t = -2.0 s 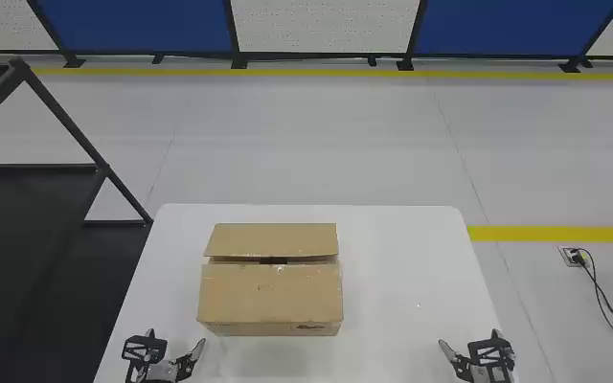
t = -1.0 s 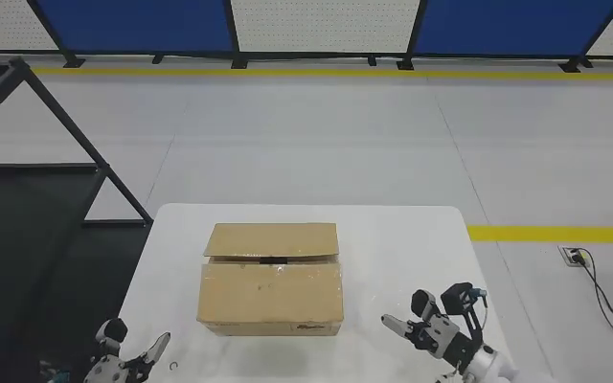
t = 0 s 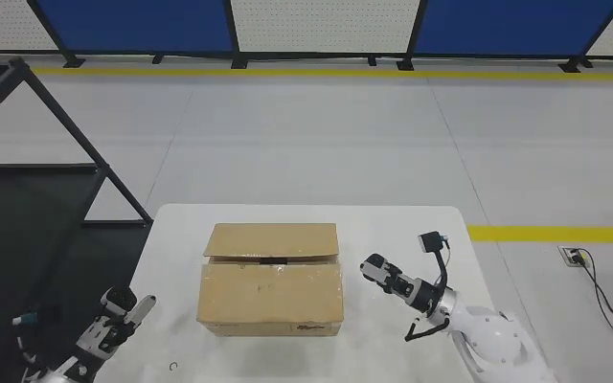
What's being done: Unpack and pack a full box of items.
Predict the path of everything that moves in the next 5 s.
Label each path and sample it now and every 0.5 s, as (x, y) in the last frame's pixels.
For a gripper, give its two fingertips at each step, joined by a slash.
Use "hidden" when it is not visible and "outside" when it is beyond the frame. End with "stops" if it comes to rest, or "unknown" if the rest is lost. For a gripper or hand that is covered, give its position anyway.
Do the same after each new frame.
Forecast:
brown cardboard box: (271, 280) (271, 280) (271, 280) (271, 280) (271, 280) (270, 283) (270, 294) (270, 298) stops
robot's left gripper: (123, 290)/(153, 300) (129, 287)/(154, 293) (141, 282)/(156, 284) (141, 282)/(156, 284) (141, 282)/(156, 284) (141, 282)/(156, 284) (141, 282)/(156, 284) (141, 282)/(156, 284) (141, 282)/(156, 284) (141, 281)/(156, 283) (139, 278)/(154, 280)
robot's right gripper: (362, 267)/(367, 262) (357, 268)/(361, 265) (345, 272)/(340, 268) (357, 264)/(352, 262) (355, 277)/(340, 270) (353, 338)/(328, 309) outside/(329, 348) outside/(326, 353) (335, 309)/(328, 294) (332, 267)/(337, 271) (335, 238)/(334, 251)

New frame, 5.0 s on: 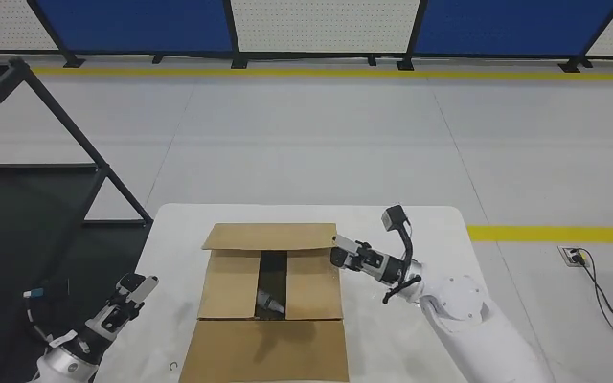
brown cardboard box: (268, 301) (268, 290) (268, 285) stops
robot's left gripper: (139, 278)/(154, 280) (139, 278)/(154, 280) (139, 278)/(154, 280) (142, 278)/(158, 281) (137, 280)/(152, 281) (137, 280)/(152, 281) (116, 274)/(130, 270) (102, 279)/(117, 272) (102, 281)/(117, 274) (94, 286)/(106, 276) (101, 281)/(117, 276)
robot's right gripper: (335, 238)/(334, 251) (318, 196)/(323, 216) (313, 182)/(324, 203) (319, 166)/(327, 195) (307, 176)/(323, 207) (301, 169)/(312, 199) (259, 213)/(280, 238) (242, 244)/(270, 267) (222, 226)/(240, 249) (197, 202)/(218, 233) (219, 203)/(237, 233)

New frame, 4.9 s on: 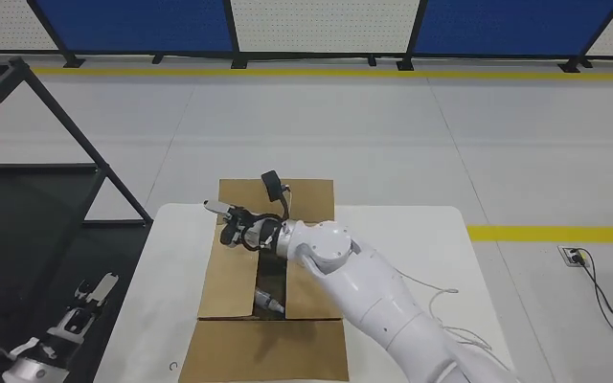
robot's left gripper: (99, 283)/(112, 276) (100, 275)/(120, 272) (104, 274)/(126, 271) (100, 279)/(121, 273) (106, 277)/(128, 272) (104, 280)/(125, 275) (94, 287)/(113, 282) (107, 293)/(130, 298) (117, 299)/(155, 296) (133, 304)/(178, 305) (135, 296)/(183, 302)
robot's right gripper: (207, 201)/(226, 233) (253, 211)/(274, 242) (231, 232)/(255, 261) (226, 223)/(256, 248) (234, 232)/(264, 258) (207, 215)/(228, 244) (172, 222)/(201, 253) (155, 235)/(189, 264) (156, 228)/(187, 257) (173, 204)/(196, 221) (221, 199)/(233, 212)

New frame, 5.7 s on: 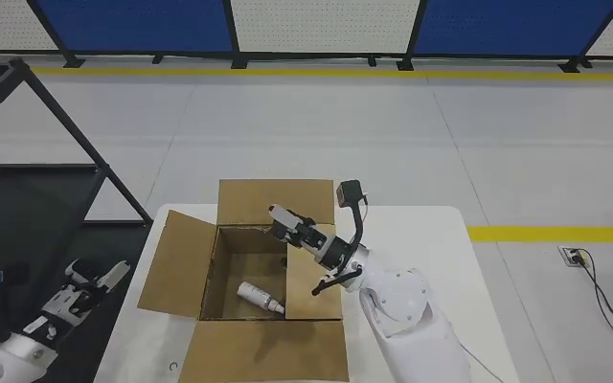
robot's left gripper: (90, 263)/(128, 265) (123, 250)/(156, 259) (142, 244)/(178, 257) (202, 249)/(240, 275) (209, 257)/(241, 273) (260, 272)/(278, 263) (270, 278)/(290, 266) (291, 271)/(316, 262) (318, 248)/(342, 242) (342, 246)/(372, 240) (349, 246)/(377, 240)
robot's right gripper: (273, 209)/(278, 220) (273, 209)/(278, 220) (273, 209)/(278, 220) (273, 209)/(278, 220) (288, 215)/(285, 225) (384, 269)/(351, 258) (390, 274)/(356, 270) (383, 315)/(351, 301) (359, 349)/(335, 317) (342, 336)/(334, 296) (361, 318)/(360, 288)

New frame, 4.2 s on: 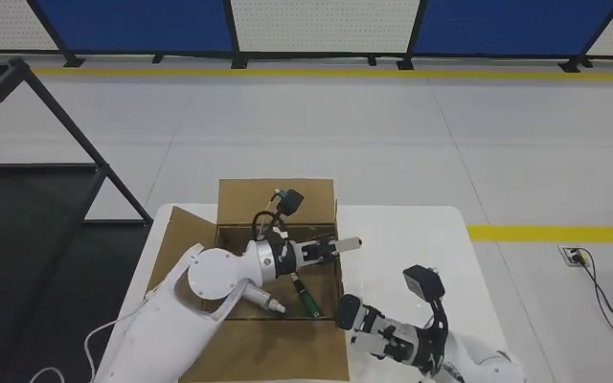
brown cardboard box: (257, 282) (261, 282) (265, 282) (267, 282) stops
robot's left gripper: (332, 246)/(360, 242) (344, 246)/(373, 239) (348, 248)/(375, 242) (349, 252)/(376, 247) (347, 253)/(374, 247) (333, 243)/(351, 235) (297, 240)/(303, 234) (294, 243)/(297, 237) (279, 244)/(288, 245) (258, 246)/(267, 248) (258, 246)/(267, 248)
robot's right gripper: (355, 343)/(336, 306) (344, 329)/(343, 293) (370, 311)/(368, 285) (378, 302)/(374, 284) (381, 294)/(375, 281) (385, 286)/(377, 278) (386, 283)/(378, 277) (386, 282)/(379, 277) (380, 280)/(375, 278) stops

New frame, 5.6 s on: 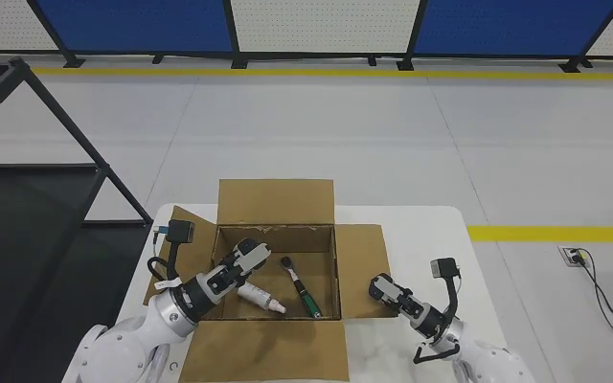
robot's left gripper: (258, 246)/(267, 248) (258, 246)/(267, 248) (258, 246)/(267, 248) (258, 246)/(267, 248) (249, 248)/(256, 252) (248, 247)/(255, 251) (206, 246)/(206, 251) (207, 246)/(207, 251) (206, 246)/(205, 250) (161, 245)/(149, 249) (157, 245)/(143, 249)
robot's right gripper: (377, 280)/(374, 281) (377, 280)/(374, 281) (377, 280)/(374, 281) (377, 280)/(374, 281) (373, 277)/(372, 280) (373, 278)/(372, 280) (364, 275)/(368, 279) (363, 272)/(368, 276) (359, 274)/(366, 276) (317, 276)/(339, 265) (307, 280)/(331, 267)

